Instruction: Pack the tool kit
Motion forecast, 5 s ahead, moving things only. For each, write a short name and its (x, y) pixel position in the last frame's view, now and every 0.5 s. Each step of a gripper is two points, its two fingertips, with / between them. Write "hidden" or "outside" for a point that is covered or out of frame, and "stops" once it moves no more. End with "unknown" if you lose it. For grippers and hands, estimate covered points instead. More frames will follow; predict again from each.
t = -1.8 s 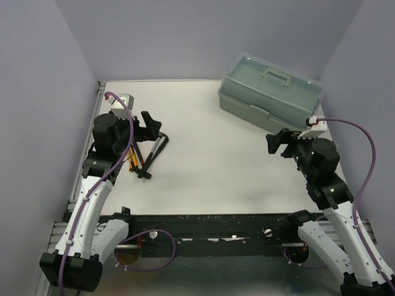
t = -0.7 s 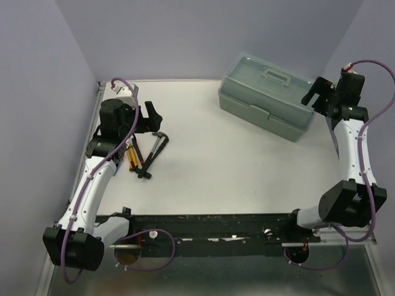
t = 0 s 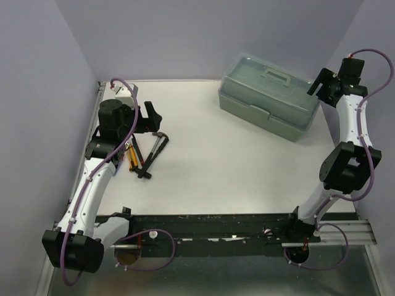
green toolbox with clear lid: (270, 97) (269, 97) (255, 101) (249, 100) (245, 100) (245, 100) (244, 100) (242, 101) (237, 105) (232, 109) (231, 112)
robot's left gripper: (141, 116)/(161, 117) (141, 116)/(161, 117) (142, 116)/(162, 117) (142, 116)/(162, 117) (142, 116)/(162, 117) (142, 116)/(162, 117) (142, 116)/(162, 117) (143, 116)/(162, 117) (145, 116)/(164, 118) (178, 117)/(195, 121) (201, 109)/(217, 113)
robot's right gripper: (310, 92)/(326, 101) (308, 100)/(317, 107) (285, 111)/(294, 116) (249, 127)/(263, 131) (283, 106)/(304, 111) (281, 97)/(299, 97) (269, 94)/(282, 92) (256, 109)/(270, 106) (251, 111)/(265, 110) (243, 122)/(256, 122) (243, 125)/(256, 124)

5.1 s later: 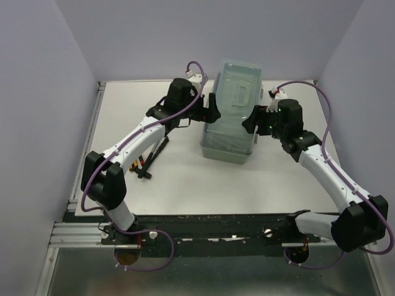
green toolbox with clear lid: (231, 112) (233, 113) (243, 126) (244, 130) (244, 131) (244, 131) (244, 131) (245, 131) (246, 131) (244, 131) (216, 133)
robot's left gripper: (203, 111)/(220, 115) (209, 116)/(218, 119) (220, 136)/(230, 138) (209, 142)/(228, 148) (184, 134)/(203, 136) (192, 132)/(206, 131) (200, 131)/(211, 129) (198, 131)/(210, 129) (206, 116)/(220, 116) (218, 122)/(232, 124) (192, 132)/(206, 132)
robot's right gripper: (243, 125)/(256, 124) (244, 126)/(257, 126) (251, 135)/(270, 135) (265, 142)/(288, 142) (252, 120)/(272, 117) (239, 114)/(254, 111) (242, 113)/(246, 113) (240, 112)/(259, 109) (255, 112)/(274, 111) (250, 116)/(264, 116) (220, 117)/(232, 115)

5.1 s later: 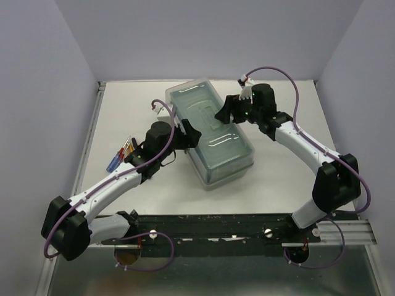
green toolbox with clear lid: (210, 133) (212, 131) (222, 128) (224, 123) (217, 128) (220, 129) (225, 130) (230, 134) (243, 139) stops
robot's left gripper: (186, 133)/(201, 133) (189, 127)/(205, 127) (198, 115)/(214, 116) (211, 98)/(227, 99) (248, 108)/(262, 113) (234, 100)/(253, 108) (193, 117)/(212, 122) (188, 122)/(207, 126) (191, 125)/(209, 129) (209, 127)/(225, 133) (214, 135)/(222, 139)
robot's right gripper: (215, 118)/(227, 116) (217, 118)/(230, 117) (226, 113)/(237, 115) (236, 113)/(248, 117) (230, 122)/(242, 127) (235, 125)/(245, 132) (246, 127)/(255, 135) (255, 160)/(267, 167) (265, 168)/(282, 177) (270, 150)/(288, 158) (256, 140)/(272, 145)

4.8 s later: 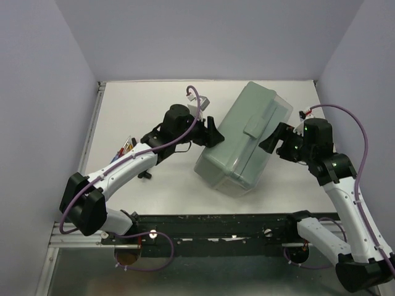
green toolbox with clear lid: (243, 139) (240, 138) (235, 137) (231, 137) stops
robot's left gripper: (213, 134)/(224, 138) (207, 136)/(215, 138) (199, 139)/(207, 139) (182, 142)/(201, 143) (208, 118)/(222, 119) (222, 120)/(231, 118) (223, 118)/(229, 116) stops
robot's right gripper: (260, 144)/(276, 150) (259, 139)/(276, 145) (252, 136)/(267, 143) (246, 131)/(258, 137) (246, 130)/(255, 135) stops

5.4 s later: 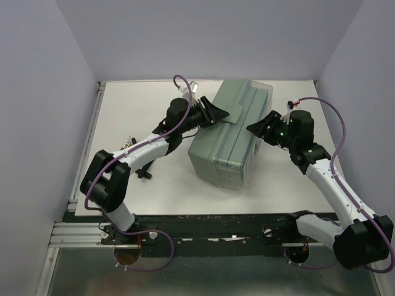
robot's left gripper: (225, 115)/(229, 113) (224, 115)/(229, 113) (224, 114)/(229, 113) (225, 114)/(230, 113) (239, 105)/(243, 105) (231, 103)/(241, 105) (199, 118)/(215, 121) (196, 133)/(205, 134) (198, 131)/(204, 132) (198, 132)/(202, 132) (198, 128)/(201, 128)

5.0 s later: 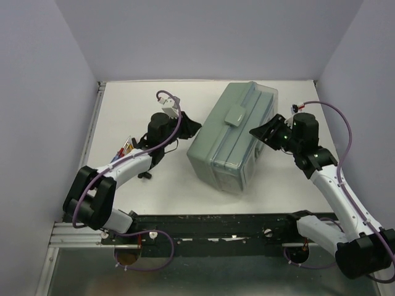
green toolbox with clear lid: (233, 137) (230, 135) (226, 133) (215, 135) (207, 140) stops
robot's left gripper: (198, 128)/(201, 128) (189, 158)/(192, 158) (170, 133)/(184, 132) (166, 134)/(182, 133) (161, 151)/(177, 147) (152, 149)/(168, 143) (132, 129)/(151, 125) (124, 138)/(144, 134) (136, 140)/(154, 137) (154, 153)/(168, 148) (154, 153)/(168, 149)
robot's right gripper: (251, 131)/(258, 135) (248, 122)/(255, 126) (236, 118)/(243, 120) (215, 119)/(215, 119) (197, 132)/(197, 132) (194, 134)/(206, 128) (181, 145)/(194, 134) (185, 132)/(185, 132) (194, 126)/(203, 120) (201, 125)/(212, 118) (202, 128)/(210, 123)

